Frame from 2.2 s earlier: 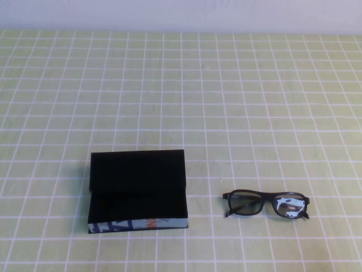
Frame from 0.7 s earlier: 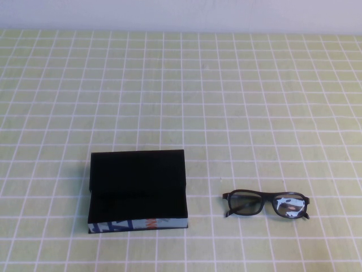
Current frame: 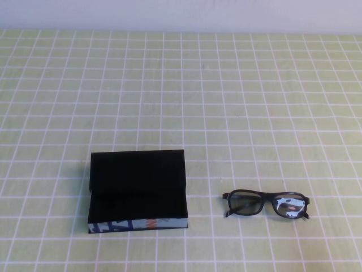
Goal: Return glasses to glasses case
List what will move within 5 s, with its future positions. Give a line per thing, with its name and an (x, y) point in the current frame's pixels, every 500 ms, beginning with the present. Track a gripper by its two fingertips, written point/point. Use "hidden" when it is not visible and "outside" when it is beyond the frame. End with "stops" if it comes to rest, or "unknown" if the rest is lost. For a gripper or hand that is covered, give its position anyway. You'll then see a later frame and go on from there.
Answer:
black-framed glasses: (266, 204) (266, 204) (266, 204) (266, 204) (266, 204) (266, 204) (266, 204) (267, 200) (268, 200) (271, 202) (274, 203)
robot's right gripper: outside outside outside (323, 207)/(323, 207) (253, 207)/(253, 207) (274, 202)/(275, 193) (270, 205)/(268, 184) (267, 206)/(264, 186) (269, 211)/(266, 192) (272, 211)/(269, 196) (274, 208)/(273, 205)

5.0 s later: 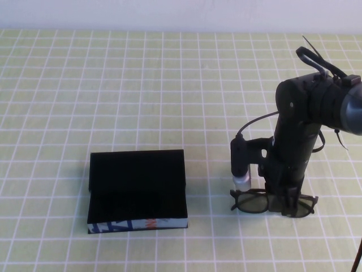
black-framed glasses: (274, 203) (212, 185) (144, 199) (140, 203) (140, 205) stops
robot's left gripper: outside outside outside outside outside outside outside outside outside outside (26, 223)/(26, 223)
robot's right gripper: (274, 208)/(273, 205) (212, 191)/(211, 187) (144, 202)/(143, 198) (140, 205)/(140, 201) (142, 208)/(142, 204) (141, 211)/(141, 205) (145, 207)/(144, 189) (164, 141)/(165, 138) (198, 118)/(198, 118) (192, 120)/(192, 120) (191, 117)/(191, 117)

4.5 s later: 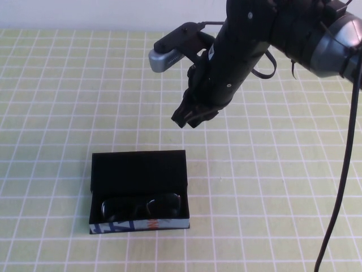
black glasses case: (140, 192) (140, 192) (140, 192) (140, 192) (140, 192) (140, 192) (140, 192) (142, 193) (143, 197) (141, 207) (140, 211)
robot's left gripper: outside (26, 223)/(26, 223) (121, 237)/(121, 237) (134, 238)/(134, 238) (133, 237)/(133, 237) (132, 236)/(132, 236) (132, 236)/(132, 236) (132, 236)/(132, 236) (132, 236)/(132, 236) (122, 231)/(122, 231) (97, 205)/(97, 205)
robot's right gripper: (192, 120)/(192, 120) (191, 117)/(191, 117) (190, 115)/(190, 115) (171, 103)/(171, 103) (165, 135)/(165, 135) (165, 143)/(165, 143) (152, 148)/(152, 148) (147, 155)/(147, 155) (149, 164)/(149, 164) (152, 192)/(152, 192) (162, 214)/(162, 214)

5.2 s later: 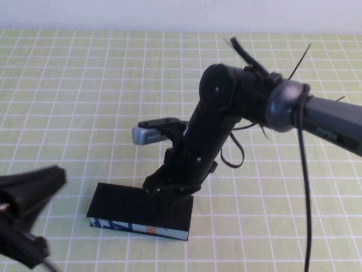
robot's left gripper: (60, 176)/(60, 176) outside (2, 227)/(2, 227) (6, 230)/(6, 230) (6, 230)/(6, 230) (7, 231)/(7, 231) (7, 231)/(7, 231) (8, 231)/(8, 231) (2, 229)/(2, 229) outside outside
robot's right gripper: (163, 208)/(163, 208) (207, 170)/(207, 170) (293, 217)/(293, 217) (318, 243)/(318, 243) (327, 241)/(327, 241) outside outside stops

